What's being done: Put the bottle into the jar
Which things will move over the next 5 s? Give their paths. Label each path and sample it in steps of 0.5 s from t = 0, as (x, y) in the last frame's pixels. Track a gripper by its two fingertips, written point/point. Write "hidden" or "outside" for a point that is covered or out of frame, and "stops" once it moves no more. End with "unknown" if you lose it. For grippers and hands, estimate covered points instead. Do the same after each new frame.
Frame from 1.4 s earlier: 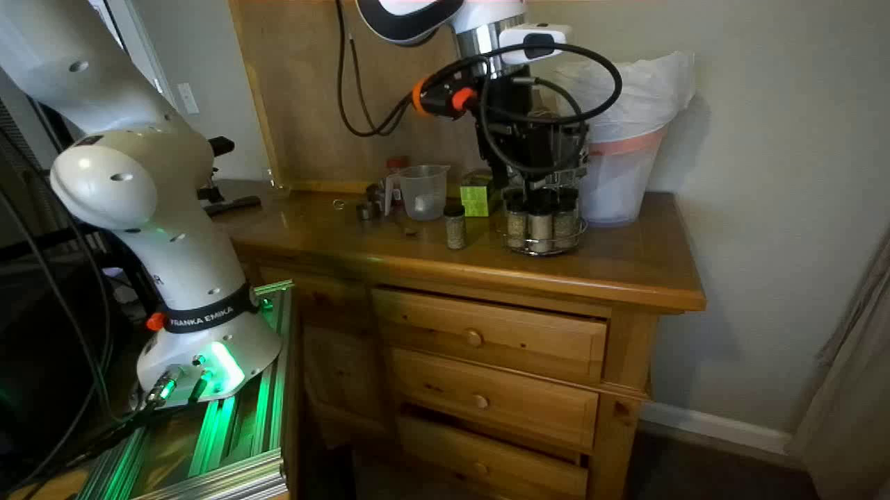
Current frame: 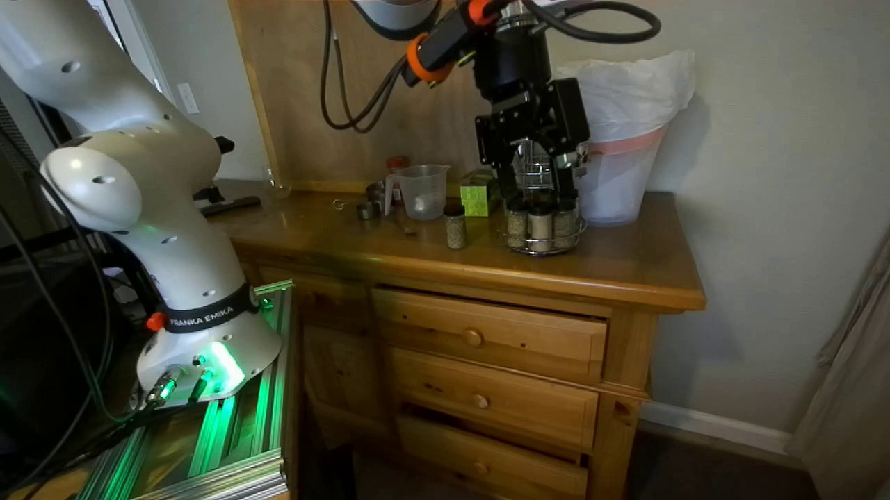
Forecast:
gripper: (566, 190)/(515, 196) (495, 124)/(454, 128) (417, 70)/(375, 74) (417, 73)/(375, 74) (389, 92)/(352, 93) (375, 112)/(340, 113) (380, 126)/(350, 127) (387, 152)/(359, 154) (398, 158)/(371, 160) (406, 161)/(379, 162) (404, 167)/(386, 168)

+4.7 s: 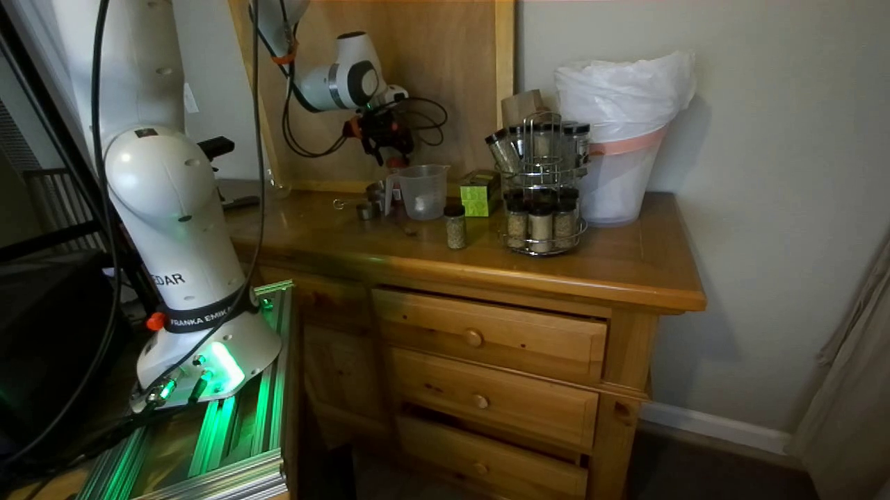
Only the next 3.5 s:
red-capped spice bottle: (399, 182) (396, 179) (389, 135) (392, 127) (402, 137) (404, 147) (407, 171) (414, 190)
gripper: (407, 163)/(382, 165) (403, 165)/(387, 166) (394, 120)/(378, 123) (392, 104)/(379, 111) (409, 120)/(398, 126) (406, 126)/(394, 131) (405, 146)/(392, 148) (410, 133)/(388, 137)

